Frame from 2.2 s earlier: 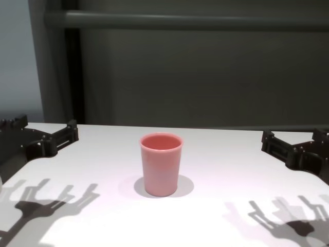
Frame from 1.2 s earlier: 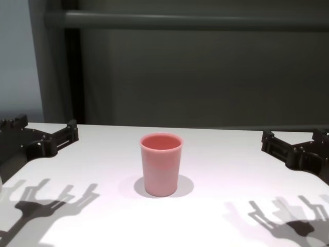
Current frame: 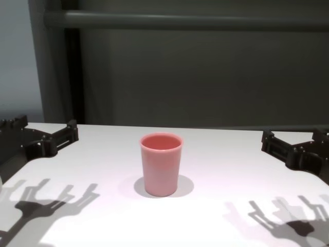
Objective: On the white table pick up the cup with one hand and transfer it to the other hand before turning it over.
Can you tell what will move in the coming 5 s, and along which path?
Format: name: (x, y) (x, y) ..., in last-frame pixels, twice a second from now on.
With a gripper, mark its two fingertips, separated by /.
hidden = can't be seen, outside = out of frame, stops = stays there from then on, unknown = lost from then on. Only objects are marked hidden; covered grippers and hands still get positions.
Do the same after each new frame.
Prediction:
robot's left gripper: (24, 114)/(70, 119) (24, 111)/(70, 118) (29, 97)/(72, 111) (51, 80)/(87, 107) (68, 72)/(98, 107) (80, 79)/(104, 118) (96, 92)/(110, 137) (112, 105)/(113, 153) (130, 107)/(121, 156) (151, 113)/(134, 160) (165, 123)/(145, 167)

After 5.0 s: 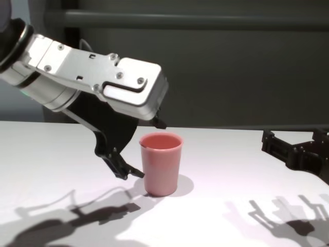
pink plastic cup: (161, 164) (161, 164) (161, 164) (161, 164) (161, 164) (161, 164) (164, 162) (166, 157) (168, 152) stops
robot's left gripper: (164, 122)/(144, 167) (174, 131)/(151, 172) (175, 138)/(149, 177) (173, 140)/(146, 177) (174, 140)/(146, 177) (172, 142)/(147, 175) (168, 148)/(152, 170) (163, 153)/(156, 162) (160, 155)/(158, 158) stops

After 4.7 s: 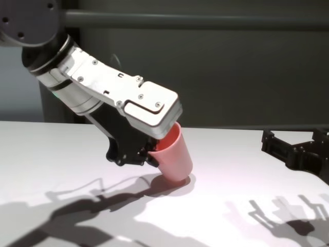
pink plastic cup: (169, 151) (170, 149) (170, 145) (171, 131) (175, 114) (167, 101) (155, 88) (154, 70) (167, 46) (181, 19) (206, 4)
robot's left gripper: (161, 155)/(159, 158) (162, 155)/(160, 158) (163, 150)/(161, 153) (166, 137)/(165, 140) (170, 121)/(170, 125) (165, 106)/(165, 109) (155, 91)/(156, 93) (157, 74)/(159, 77) (171, 46)/(173, 48) (187, 18)/(189, 19) outside

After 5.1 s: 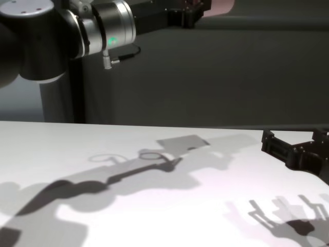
pink plastic cup: (212, 2) (219, 1) stops
robot's right gripper: (267, 128)/(314, 128) (267, 128)/(314, 128) (267, 128)/(314, 128) (266, 128)/(314, 128) (263, 114)/(310, 115) (268, 77)/(310, 87) (285, 40)/(310, 69) (292, 18)/(298, 57) (283, 4)/(279, 45) outside/(260, 36) outside/(251, 31)

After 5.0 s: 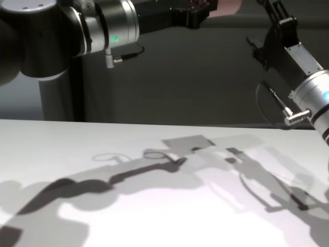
robot's right gripper: outside/(251, 31) outside/(245, 26) outside/(238, 20) outside/(230, 12) outside/(227, 7) outside/(228, 10) outside/(226, 13) outside/(222, 13) outside/(225, 9) outside/(224, 5) outside/(221, 3)

